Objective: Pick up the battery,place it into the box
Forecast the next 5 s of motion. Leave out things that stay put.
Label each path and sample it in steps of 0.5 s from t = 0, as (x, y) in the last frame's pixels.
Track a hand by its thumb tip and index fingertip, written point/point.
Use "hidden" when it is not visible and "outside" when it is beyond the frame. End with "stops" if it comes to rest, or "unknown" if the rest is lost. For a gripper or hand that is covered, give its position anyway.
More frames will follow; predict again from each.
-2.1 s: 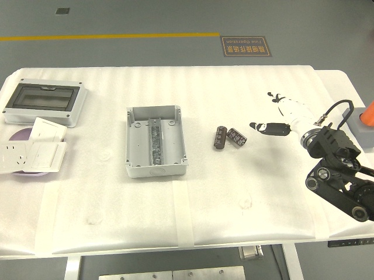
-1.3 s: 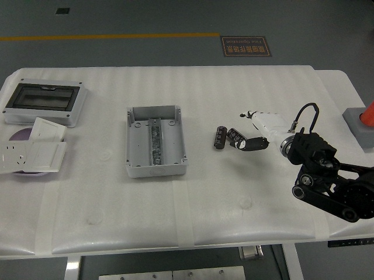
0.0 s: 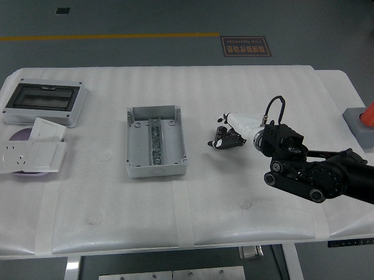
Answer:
dark cylindrical battery: (220, 138) (220, 138) (220, 138) (221, 139) (220, 138) (209, 116) (164, 124) (166, 142) (174, 151) (169, 151) (169, 151)
black and white robot hand: (209, 143)/(219, 121) (213, 147)/(223, 125) (213, 146)/(222, 124) (214, 148)/(224, 128) (213, 147)/(224, 127) (202, 125)/(212, 104) (158, 135)/(168, 110) (159, 142)/(163, 111) (173, 145)/(177, 114) (226, 144)/(225, 114) (238, 138)/(224, 109)

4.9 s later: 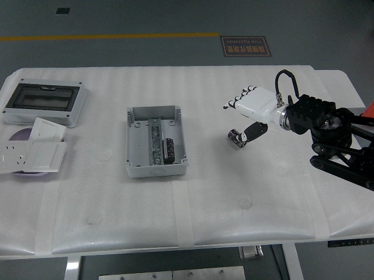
dark cylindrical battery: (237, 138) (237, 138) (237, 138) (237, 138) (237, 138) (238, 139) (239, 139) (238, 132) (183, 93) (174, 101) (167, 131)
black and white robot hand: (237, 138)/(224, 108) (241, 137)/(224, 113) (242, 139)/(219, 117) (244, 144)/(224, 122) (244, 147)/(225, 125) (245, 148)/(228, 127) (246, 146)/(231, 130) (244, 140)/(231, 123) (186, 105)/(178, 78) (176, 114)/(172, 80) (164, 119)/(175, 76)

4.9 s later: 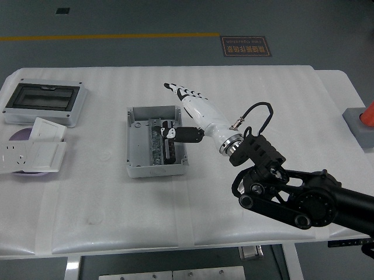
black and white robot hand: (155, 128)/(165, 85) (199, 80)/(218, 38) (262, 58)/(289, 26) (288, 57)/(316, 29) (297, 61)/(327, 32) (287, 65)/(315, 34) (271, 74)/(294, 43) (268, 85)/(288, 60) (275, 82)/(289, 63) (292, 86)/(285, 58) (320, 75)/(294, 58)

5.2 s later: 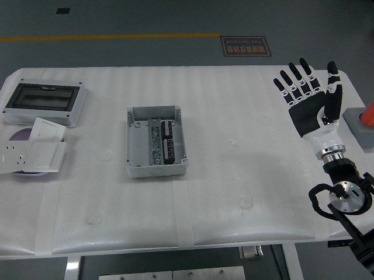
black and white robot hand: (331, 62)/(302, 59) (340, 62)/(310, 61) (342, 64)/(313, 66) (343, 63)/(317, 73) (343, 62)/(319, 76) (343, 62)/(317, 73) (344, 61)/(314, 63) (348, 59)/(318, 58) (369, 50)/(346, 47) outside outside

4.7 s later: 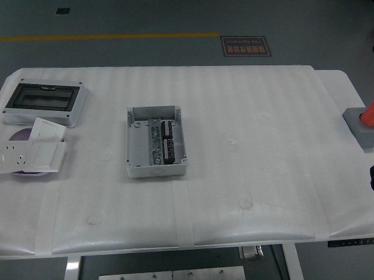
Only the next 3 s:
black and white robot hand: outside (373, 32)/(373, 23) (373, 29)/(373, 17) (373, 35)/(373, 22) (373, 41)/(373, 28) (373, 42)/(373, 29) (373, 39)/(373, 25)

